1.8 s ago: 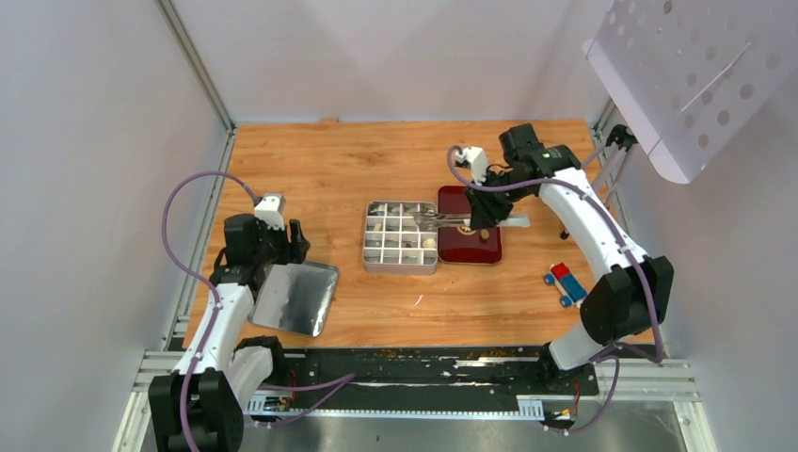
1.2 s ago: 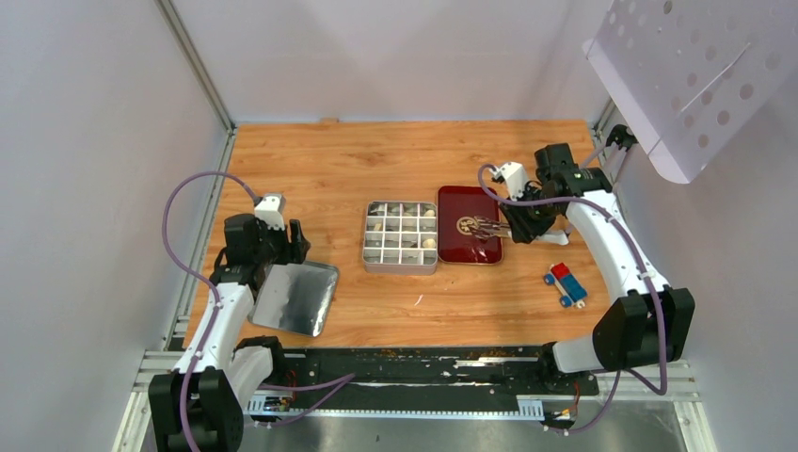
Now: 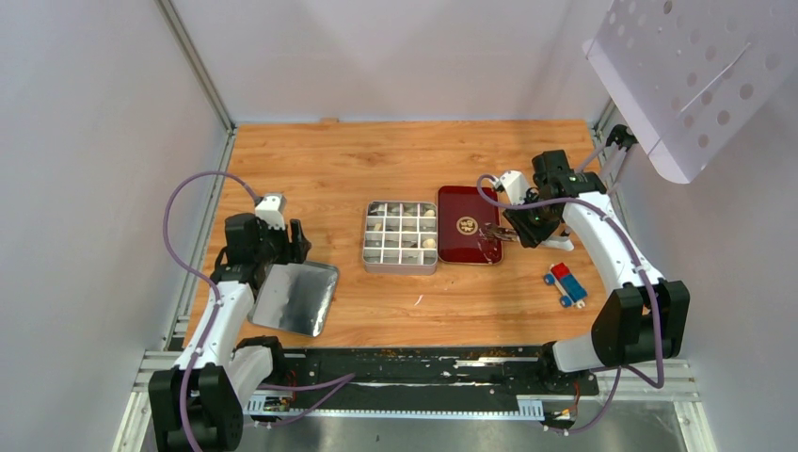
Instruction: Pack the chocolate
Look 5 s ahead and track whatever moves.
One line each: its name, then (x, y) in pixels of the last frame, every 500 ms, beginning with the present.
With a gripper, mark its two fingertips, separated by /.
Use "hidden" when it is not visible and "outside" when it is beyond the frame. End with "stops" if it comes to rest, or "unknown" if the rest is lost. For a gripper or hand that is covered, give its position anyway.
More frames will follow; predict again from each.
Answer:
metal tongs with white handle: (526, 238) (513, 210) (483, 217) (453, 224) (441, 231) (447, 229) (486, 226) (541, 233) (548, 241) (533, 254) (529, 258)
small brown chocolate: (484, 235) (468, 199) (435, 212) (402, 225) (391, 241) stops
robot's left gripper: (287, 242)/(309, 244) (287, 242)/(309, 244) (287, 241)/(309, 243) (286, 241)/(308, 242) (286, 241)/(309, 242) (286, 241)/(308, 242) (287, 243)/(309, 244) (287, 235)/(309, 236) (289, 229)/(311, 231) (281, 218)/(304, 222) (279, 242)/(296, 254)
robot's right gripper: (525, 244)/(533, 237) (510, 217)/(518, 210) (463, 222)/(468, 214) (445, 232)/(449, 225) (441, 237)/(446, 228) (444, 235)/(448, 227) (485, 229)/(491, 223) (546, 238)/(554, 235) (541, 245)/(553, 245) (528, 246)/(550, 249) (519, 237)/(539, 236)

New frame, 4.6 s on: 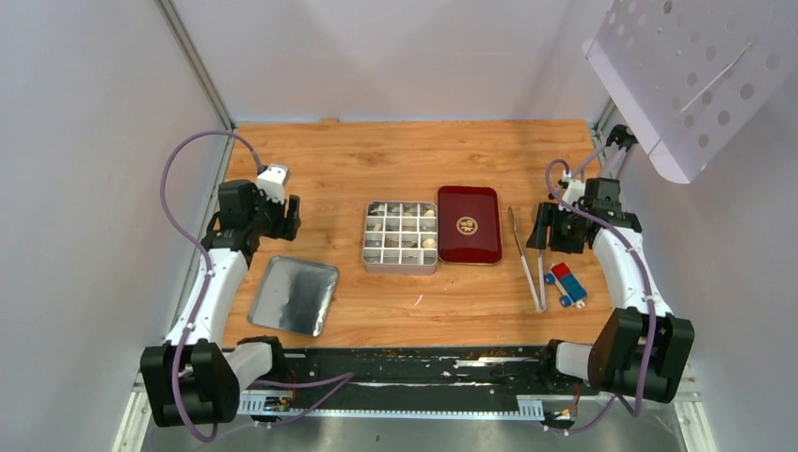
pink tin lid with rabbit picture: (294, 296) (294, 296) (294, 296) (294, 296) (292, 290) (303, 223) (367, 165) (419, 163) (435, 185) (443, 204) (433, 214)
robot's left gripper: (277, 215)/(300, 222) (287, 250)/(303, 264) (318, 255)/(333, 261) (328, 276)/(340, 280) (337, 283)/(337, 283) (323, 204)/(323, 204) (365, 136)/(365, 136) (414, 135)/(414, 135) (442, 156)/(442, 156) (438, 169)/(438, 169) (421, 182)/(421, 182)
robot's right gripper: (528, 244)/(549, 247) (515, 236)/(533, 234) (516, 222)/(534, 218) (518, 211)/(536, 207) (519, 215)/(538, 211) (515, 211)/(534, 207) (506, 202)/(521, 197) (499, 204)/(513, 201) (499, 209)/(513, 207) (500, 217)/(514, 216) (473, 223)/(488, 219)

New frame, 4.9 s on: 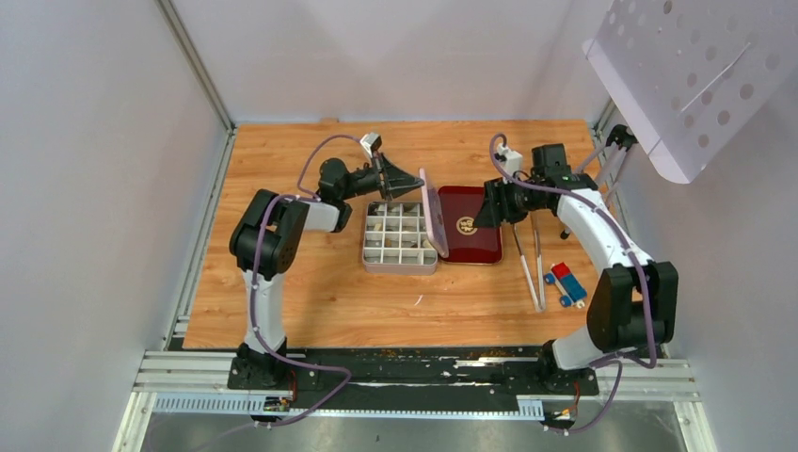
pink tin lid with rabbit picture: (434, 214) (429, 217) (427, 216) (424, 206) (424, 208) (427, 211) (428, 211) (415, 211) (404, 220) stops
robot's left gripper: (423, 181)/(423, 181) (411, 187)/(412, 177) (394, 196)/(400, 184) (384, 214)/(394, 205) (390, 192)/(400, 186) (386, 202)/(398, 196) (399, 209)/(403, 207) (396, 204)/(398, 203) (371, 219)/(373, 216) (343, 230)/(350, 225) (339, 206)/(352, 200)
robot's right gripper: (475, 224)/(490, 219) (458, 218)/(473, 218) (442, 222)/(463, 224) (432, 224)/(453, 225) (430, 226)/(452, 225) (430, 222)/(452, 221) (430, 222)/(453, 221) (448, 205)/(470, 205) (456, 204)/(478, 207) (428, 225)/(450, 226) (426, 228)/(449, 227)

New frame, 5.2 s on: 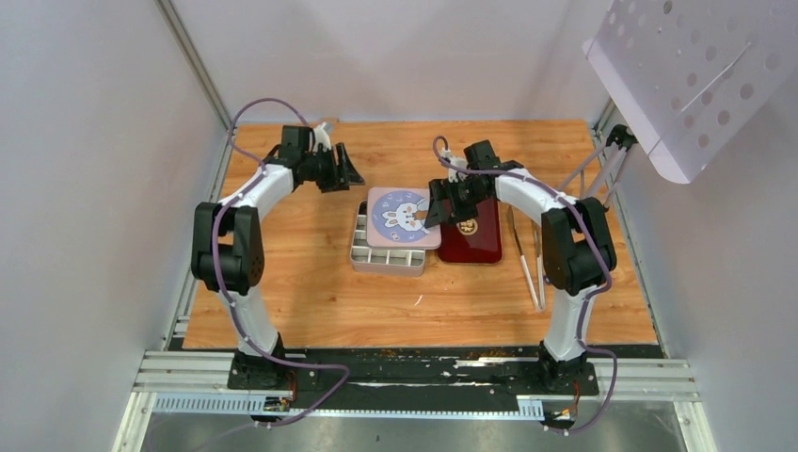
pink tin lid with rabbit picture: (404, 218) (404, 218) (396, 225) (388, 232) stops
robot's left gripper: (351, 187)/(365, 182) (368, 190)/(380, 188) (367, 194)/(375, 194) (359, 202)/(368, 202) (360, 197)/(369, 197) (364, 189)/(374, 189) (355, 169)/(367, 169) (354, 212)/(362, 209) (360, 205)/(368, 202) (344, 181)/(355, 181) (357, 241)/(361, 240)
robot's right gripper: (426, 225)/(448, 223) (424, 226)/(441, 223) (421, 232)/(434, 229) (413, 247)/(425, 244) (414, 243)/(428, 239) (415, 226)/(430, 221) (415, 218)/(430, 213) (413, 216)/(428, 212) (411, 214)/(426, 211) (416, 204)/(433, 196) (417, 217)/(421, 216)

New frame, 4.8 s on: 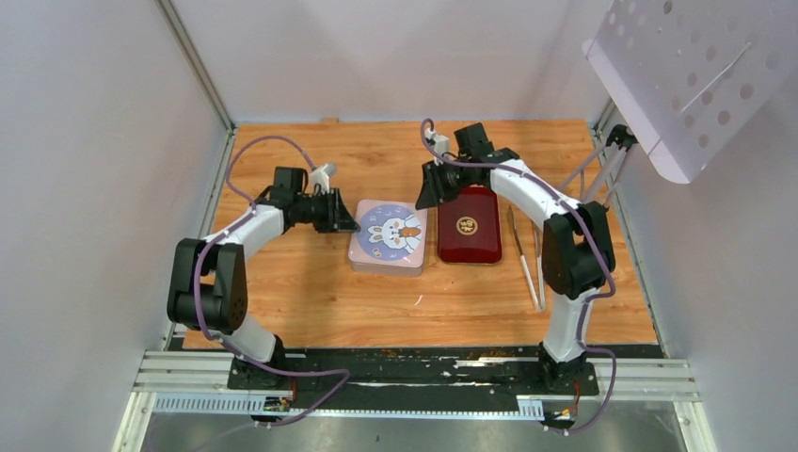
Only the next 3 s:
robot's left gripper: (356, 228)/(360, 228) (360, 238)/(364, 237) (365, 205)/(368, 204) (370, 202)/(373, 201) (366, 195)/(372, 194) (329, 151)/(353, 160) (293, 190)/(325, 197)
robot's right gripper: (417, 207)/(422, 205) (414, 222)/(415, 222) (421, 240)/(421, 239) (425, 276)/(425, 275) (434, 249)/(434, 249) (457, 225)/(477, 204) (482, 196)/(518, 182)

